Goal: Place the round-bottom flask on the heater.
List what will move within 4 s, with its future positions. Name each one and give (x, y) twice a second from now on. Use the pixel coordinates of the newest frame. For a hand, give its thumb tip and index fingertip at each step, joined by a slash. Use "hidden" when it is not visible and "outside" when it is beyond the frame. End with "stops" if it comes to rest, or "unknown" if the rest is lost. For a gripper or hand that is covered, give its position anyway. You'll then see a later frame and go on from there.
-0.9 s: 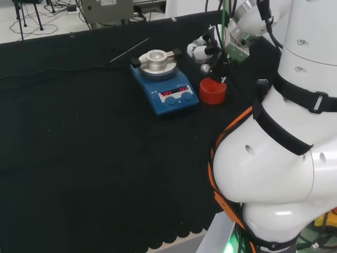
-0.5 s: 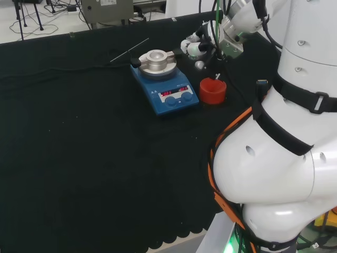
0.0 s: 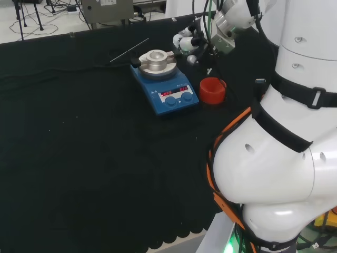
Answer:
round-bottom glass flask: (192, 55) (181, 51) (172, 48) (166, 49) (160, 50) (157, 51) stops
robot hand: (184, 45)/(189, 42) (174, 42)/(178, 39) (166, 41)/(170, 37) (163, 43)/(165, 40) (159, 45)/(159, 42) (157, 48)/(156, 44) (158, 49)/(156, 45) (159, 50)/(153, 49) (159, 49)/(154, 51)

